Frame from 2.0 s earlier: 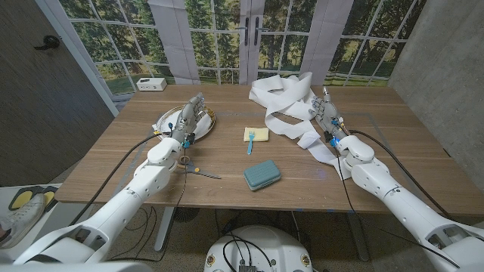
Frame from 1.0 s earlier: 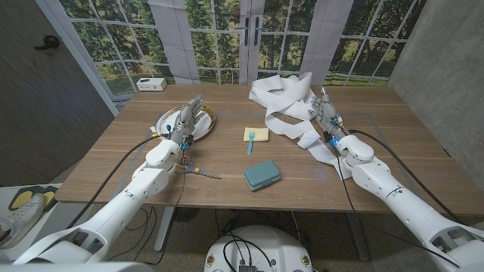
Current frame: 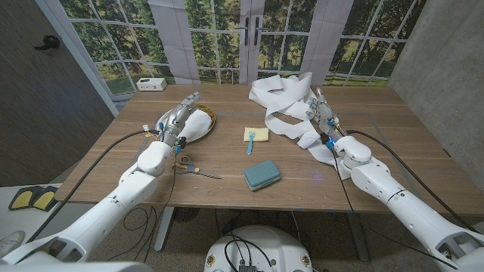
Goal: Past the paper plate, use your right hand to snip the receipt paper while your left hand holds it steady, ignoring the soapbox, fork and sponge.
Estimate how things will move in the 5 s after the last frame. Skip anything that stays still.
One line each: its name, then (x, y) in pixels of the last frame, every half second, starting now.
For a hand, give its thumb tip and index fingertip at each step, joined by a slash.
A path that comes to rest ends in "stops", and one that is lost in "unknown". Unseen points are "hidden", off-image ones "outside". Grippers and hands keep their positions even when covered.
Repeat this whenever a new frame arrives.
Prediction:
left robot hand: (195, 97)/(198, 94) (196, 97)/(199, 92) (202, 99)/(199, 93) (204, 100)/(198, 92) (206, 102)/(200, 91) (208, 103)/(202, 91) (211, 104)/(204, 91) (210, 104)/(203, 89) (209, 105)/(202, 88) (212, 108)/(206, 88) (214, 112)/(209, 90)
right robot hand: (318, 88)/(309, 99) (318, 87)/(309, 95) (320, 85)/(310, 93) (323, 83)/(313, 91) (327, 84)/(316, 91) (329, 84)/(318, 91) (331, 84)/(320, 91) (329, 84)/(319, 91) (326, 85)/(316, 93) (327, 86)/(318, 94) (330, 86)/(320, 93)

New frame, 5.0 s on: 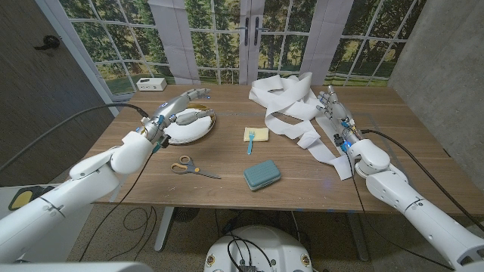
left robot hand: (214, 112)/(209, 90) (215, 117)/(212, 92) (214, 121)/(214, 95) (213, 125)/(216, 99) (214, 129)/(219, 102) (213, 132)/(218, 106) (209, 135)/(216, 109) (205, 138)/(213, 112) (202, 141)/(210, 116) (201, 144)/(212, 120) (198, 147)/(210, 122)

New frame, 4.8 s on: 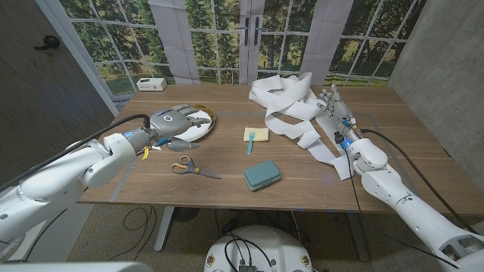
left robot hand: (199, 146)/(211, 122) (196, 148)/(210, 122) (193, 151)/(207, 124) (191, 153)/(206, 129) (191, 157)/(207, 135) (189, 162)/(205, 139) (189, 166)/(204, 144) (189, 170)/(205, 150) (192, 173)/(205, 155) (193, 175)/(206, 158) (194, 177)/(206, 159)
right robot hand: (334, 85)/(323, 91) (333, 82)/(322, 88) (332, 81)/(321, 86) (332, 80)/(322, 86) (335, 81)/(324, 87) (338, 82)/(328, 87) (341, 83)/(330, 89) (343, 84)/(332, 90) stops

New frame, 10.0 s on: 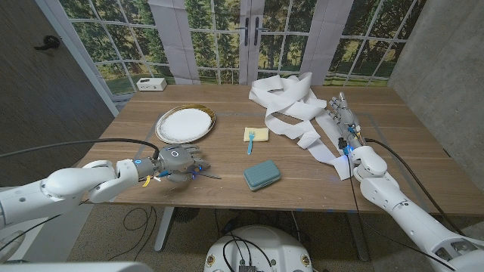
gray and yellow scissors: (192, 168) (191, 170) (189, 171) (188, 171) (187, 172) (190, 168) (195, 151) (199, 135) (204, 126) (206, 122) (208, 121)
left robot hand: (193, 176)/(209, 166) (193, 175)/(211, 166) (192, 175)/(211, 167) (191, 175)/(212, 168) (191, 174)/(212, 168) (193, 170)/(213, 164) (199, 153)/(218, 143) (204, 138)/(220, 125) (208, 129)/(221, 114) (211, 125)/(222, 107) (212, 123)/(221, 102)

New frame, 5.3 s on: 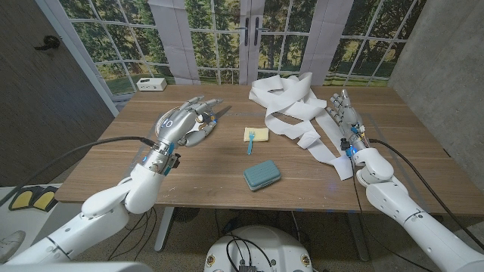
gray and yellow scissors: (210, 120) (217, 115) (224, 110) (231, 108) (233, 106) (235, 105) (232, 104) stops
left robot hand: (215, 122)/(222, 100) (221, 117)/(224, 93) (227, 112)/(228, 87) (234, 109)/(233, 84) (235, 108)/(233, 83) (236, 107)/(232, 83) (233, 106)/(229, 85) (230, 106)/(226, 88) (230, 107)/(228, 93) stops

